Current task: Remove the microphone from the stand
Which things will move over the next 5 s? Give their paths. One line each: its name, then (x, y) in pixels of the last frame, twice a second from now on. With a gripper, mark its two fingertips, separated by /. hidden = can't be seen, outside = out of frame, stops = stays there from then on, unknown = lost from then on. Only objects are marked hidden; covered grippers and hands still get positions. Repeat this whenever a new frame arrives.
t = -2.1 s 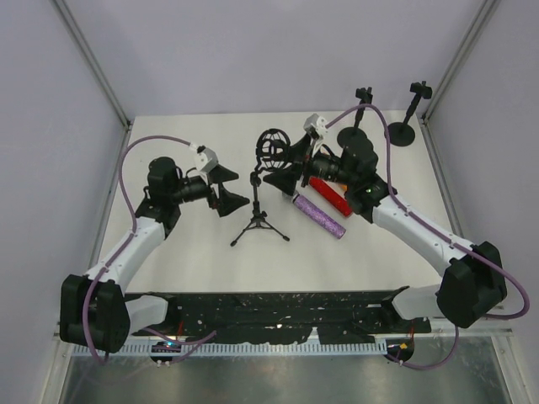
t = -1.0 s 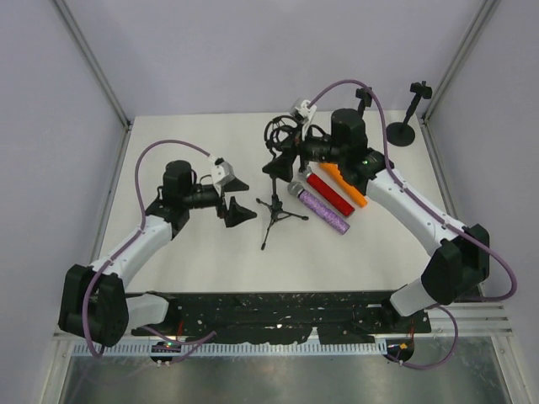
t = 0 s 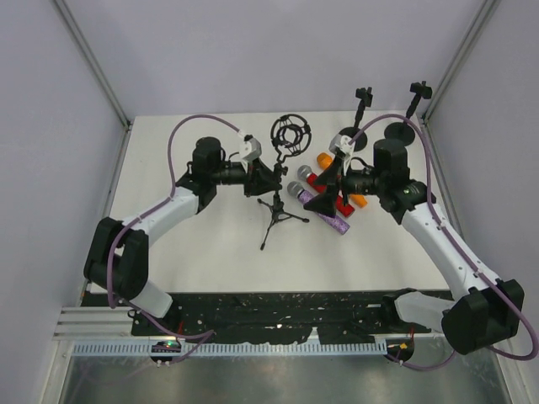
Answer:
black tripod microphone stand with shock mount: (284, 176) (273, 174) (250, 170) (250, 170) (250, 170) (250, 170) (249, 170) (249, 169) (254, 164) (255, 174) (255, 178)
robot's left gripper: (281, 180)/(283, 185) (272, 181)/(273, 183) (249, 170)/(256, 176) (241, 171)/(257, 184) (240, 175)/(255, 191) (241, 176)/(256, 192) (241, 175)/(256, 192) (240, 175)/(254, 192) (239, 176)/(254, 192) stops
robot's right gripper: (304, 206)/(312, 183) (296, 204)/(305, 189) (274, 197)/(281, 190) (261, 194)/(265, 193) (257, 198)/(259, 198) (256, 197)/(258, 198) (255, 199)/(256, 198) (256, 197)/(258, 195) (260, 191)/(263, 188) (260, 200)/(268, 188) (264, 194)/(273, 181)

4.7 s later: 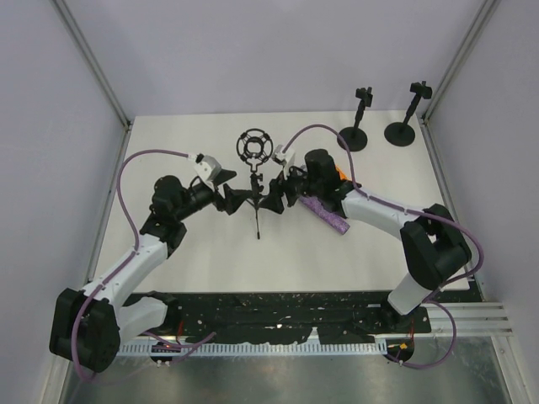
robot's left gripper: (236, 173)/(252, 190) (231, 172)/(248, 194) (209, 178)/(230, 201) (208, 183)/(229, 206) (207, 185)/(228, 206) (206, 184)/(226, 205) (206, 184)/(226, 205) (206, 184)/(226, 205) (201, 184)/(222, 203) (180, 179)/(206, 198) (171, 185)/(199, 200)
robot's right gripper: (261, 204)/(271, 189) (263, 192)/(272, 178) (259, 192)/(269, 174) (261, 189)/(273, 173) (256, 195)/(269, 181) (257, 194)/(265, 186) (258, 190)/(261, 187) (255, 192)/(263, 183) (254, 198)/(265, 180) (245, 200)/(257, 179) (245, 192)/(256, 178)

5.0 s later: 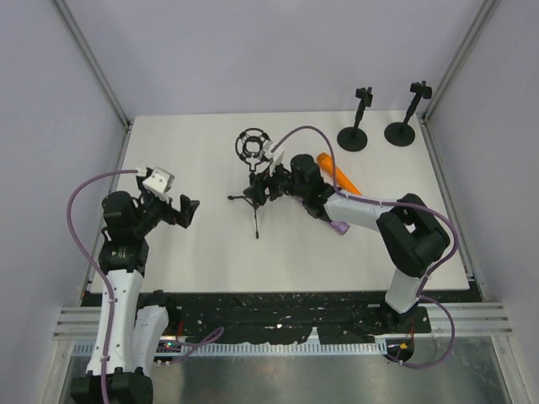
black tripod microphone stand with shock mount: (254, 177) (249, 182) (244, 187) (243, 189) (253, 183) (285, 175) (322, 178) (381, 161) (407, 150) (409, 140) (411, 130)
robot's left gripper: (171, 185)/(198, 200) (170, 186)/(198, 200) (171, 187)/(198, 201) (170, 186)/(198, 200) (171, 186)/(198, 201) (168, 185)/(197, 202) (168, 193)/(196, 213) (171, 196)/(199, 215) stops
robot's right gripper: (244, 192)/(255, 179) (246, 189)/(250, 184) (241, 196)/(244, 191) (240, 202)/(241, 198) (249, 193)/(251, 188) (281, 190)/(282, 183) (315, 196)/(318, 188) (365, 168)/(372, 164) (389, 155)/(397, 154) (398, 139)/(405, 139) (400, 131)/(408, 131)

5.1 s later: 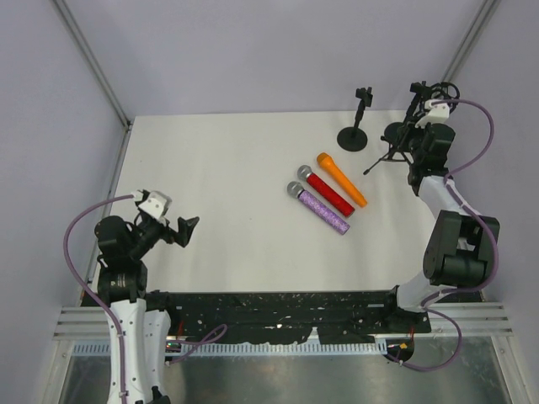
black tripod microphone stand with shock mount: (412, 128) (406, 133) (402, 137) stops
robot's left gripper: (170, 199)/(198, 216) (169, 199)/(196, 215) (169, 199)/(196, 215) (169, 199)/(196, 215) (169, 199)/(197, 215) (170, 199)/(197, 215) (168, 198)/(196, 213) (162, 196)/(192, 211) (151, 193)/(184, 208) (119, 196)/(158, 202) (102, 202)/(146, 205)
robot's right gripper: (400, 129)/(407, 130) (392, 137)/(399, 137) (389, 139)/(396, 139) (387, 137)/(395, 137) (381, 143)/(399, 143) (383, 140)/(410, 139) (391, 160)/(422, 155) (388, 177)/(421, 169) (393, 183)/(429, 176) (410, 184)/(451, 181) (437, 180)/(485, 183)

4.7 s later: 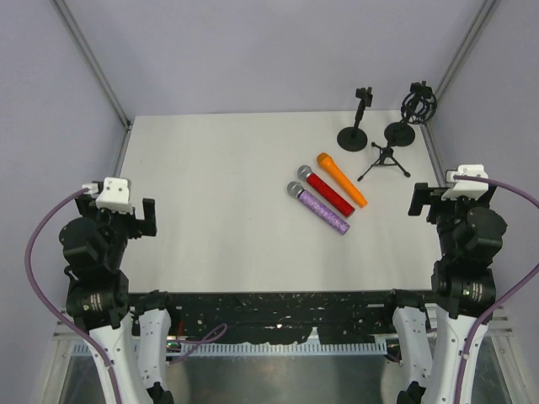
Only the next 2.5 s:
robot's left gripper: (110, 197)/(151, 201) (103, 203)/(148, 207) (115, 202)/(159, 212) stops
robot's right gripper: (419, 185)/(462, 185) (439, 179)/(490, 181) (428, 189)/(479, 186) (429, 189)/(481, 185) stops

